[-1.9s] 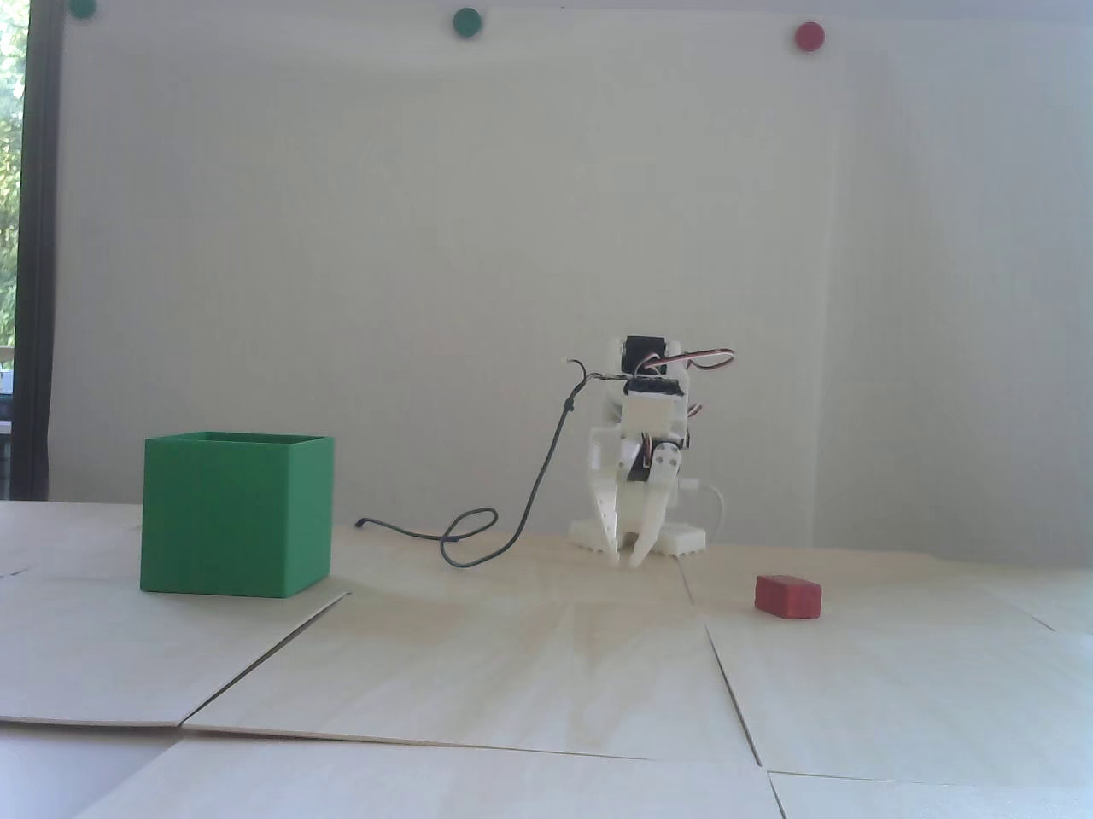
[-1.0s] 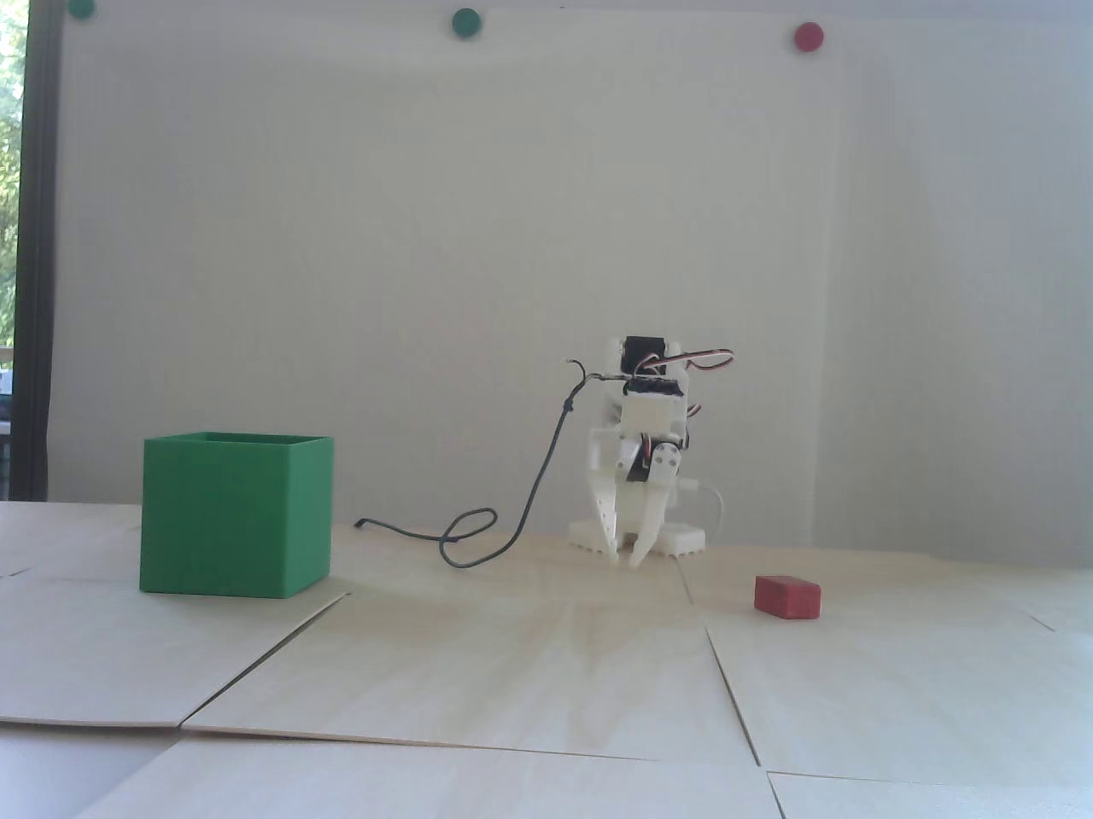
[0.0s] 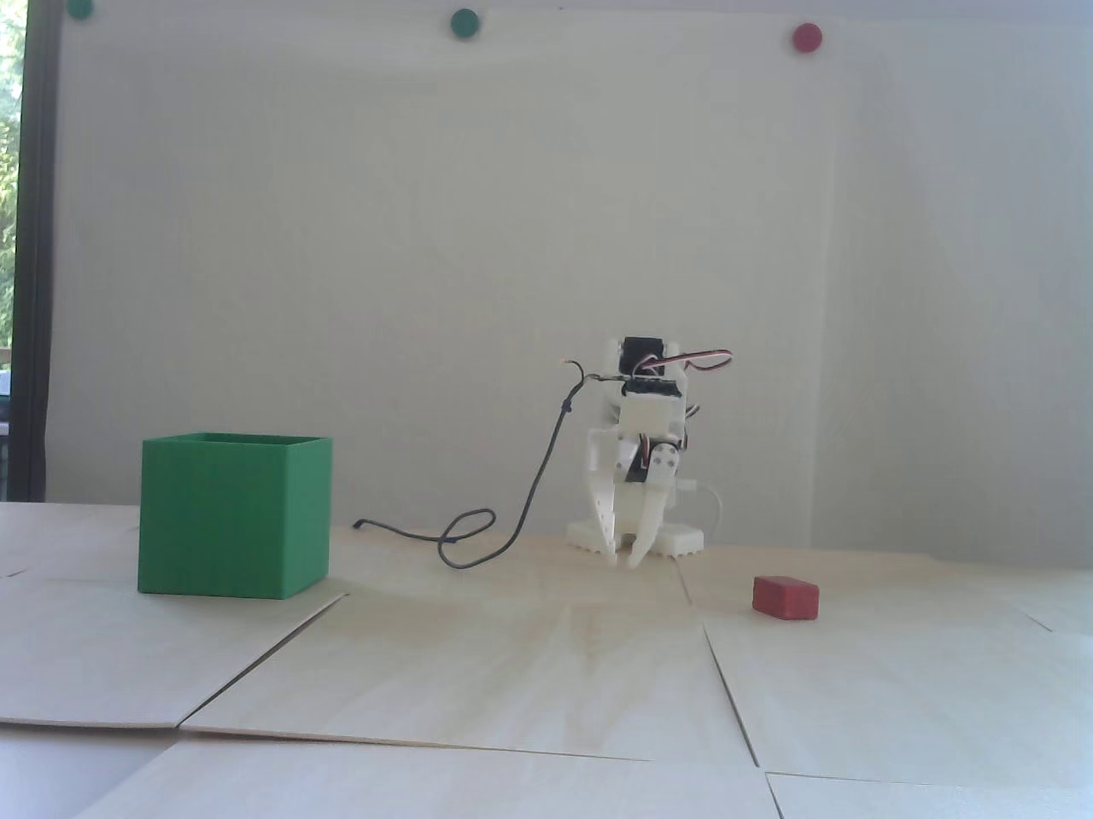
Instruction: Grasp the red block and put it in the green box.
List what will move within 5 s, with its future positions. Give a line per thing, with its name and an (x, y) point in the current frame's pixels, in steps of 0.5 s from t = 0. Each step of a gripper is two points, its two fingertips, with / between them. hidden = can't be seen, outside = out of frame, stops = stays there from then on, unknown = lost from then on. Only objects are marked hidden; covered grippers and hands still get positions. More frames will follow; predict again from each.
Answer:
gripper: (627, 551)/(627, 551) (627, 551)/(627, 551) (627, 551)/(627, 551) (627, 551)/(627, 551) (627, 544)/(640, 544) (655, 440)/(687, 438) (688, 519)/(724, 517) (760, 551)/(793, 553) (731, 551)/(764, 553) (754, 518)/(785, 519) (813, 515)/(845, 517)

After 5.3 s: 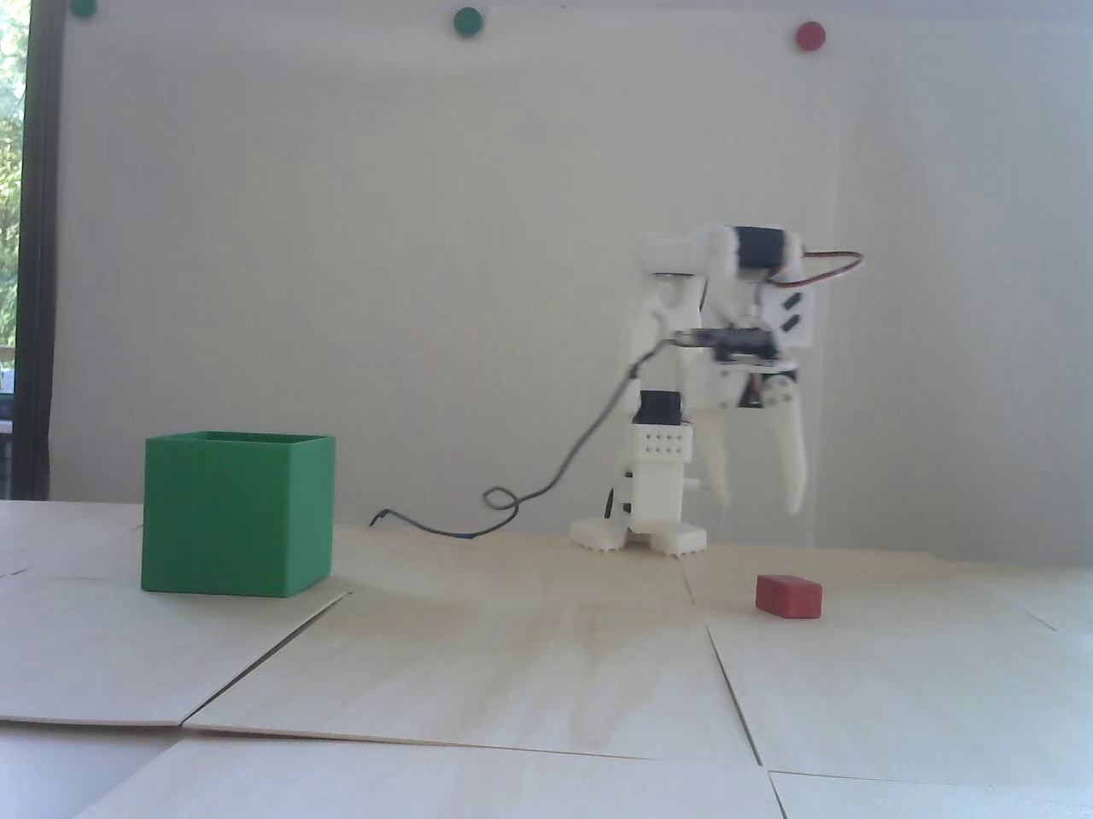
gripper: (737, 513)/(772, 514) (645, 538)/(678, 541) (703, 547)/(739, 549) (772, 544)/(833, 548) (744, 574)/(807, 582) (676, 573)/(738, 583) (702, 575)/(764, 580) (685, 575)/(751, 579) (688, 576)/(756, 579) (744, 577)/(811, 579) (776, 616)/(839, 618)

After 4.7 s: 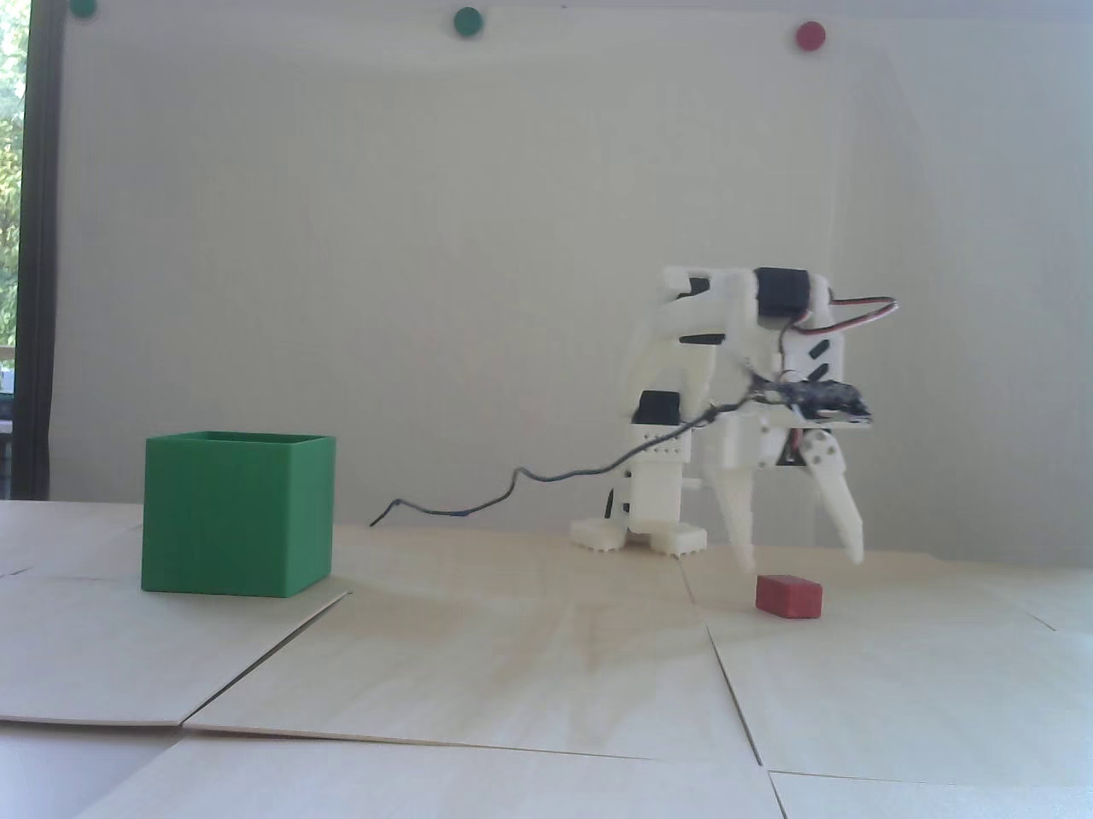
red block: (787, 595) (787, 595) (768, 590) (651, 449) (401, 280) (319, 330) (328, 352) (369, 331) (347, 316) (361, 323) (383, 335)
gripper: (774, 582)/(838, 583) (775, 619)/(838, 620) (775, 617)/(789, 617) (643, 469)/(658, 469) (344, 233)/(352, 230) (283, 327)/(287, 326) (298, 344)/(303, 344) (340, 322)/(348, 322) (322, 301)/(331, 300) (325, 311)/(334, 310) (393, 332)/(404, 332)

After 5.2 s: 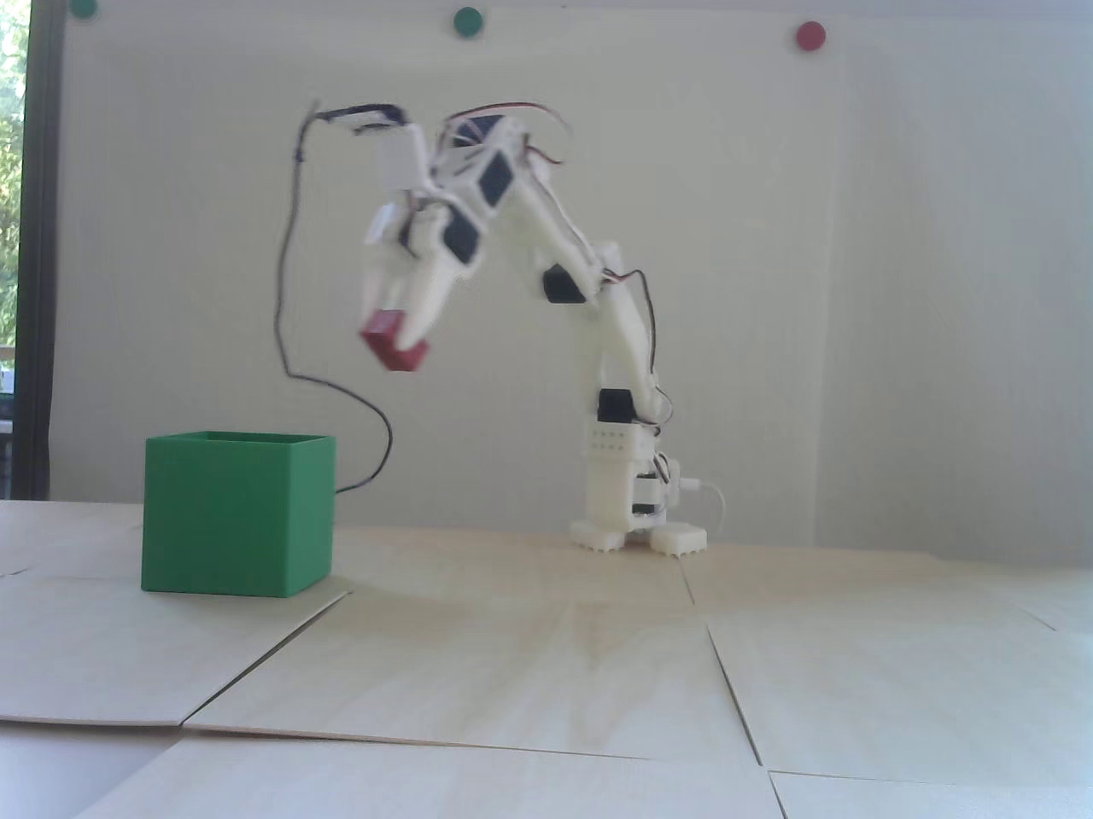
red block: (393, 341) (344, 348) (307, 363) (323, 375) (332, 352) (299, 339) (264, 319) (259, 330) (244, 375) hidden hidden
gripper: (365, 334)/(375, 333) (291, 325)/(297, 324) (274, 365)/(278, 364) (297, 390)/(303, 390) (300, 347)/(307, 346) (255, 318)/(261, 316) (237, 303)/(242, 301) (229, 303)/(233, 301) (214, 360)/(218, 358) (214, 360)/(219, 357) (339, 349)/(340, 349)

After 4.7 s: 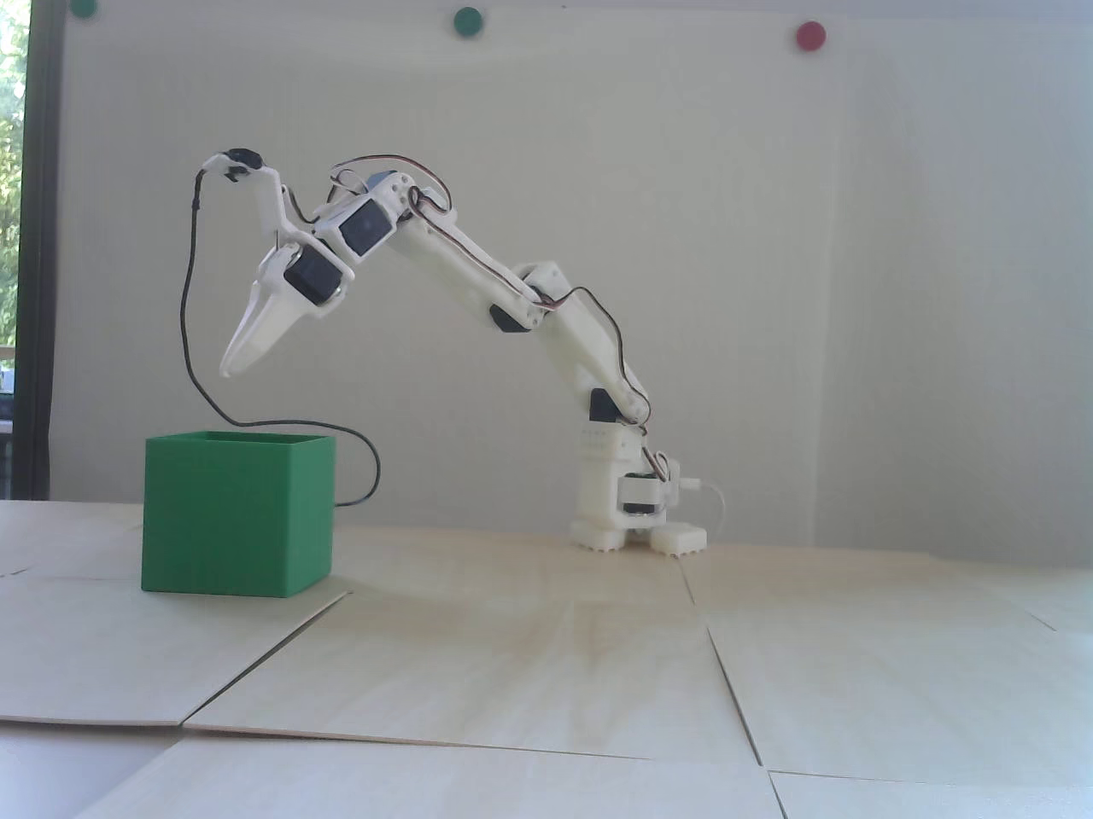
gripper: (219, 355)/(219, 355) (445, 394)/(446, 394) (604, 512)/(604, 512) (649, 547)/(650, 547) (644, 554)/(645, 554) (644, 554)/(645, 554) (644, 554)/(645, 554) (644, 554)/(645, 554) (644, 554)/(645, 554) (605, 551)/(605, 551) (603, 551)/(604, 551)

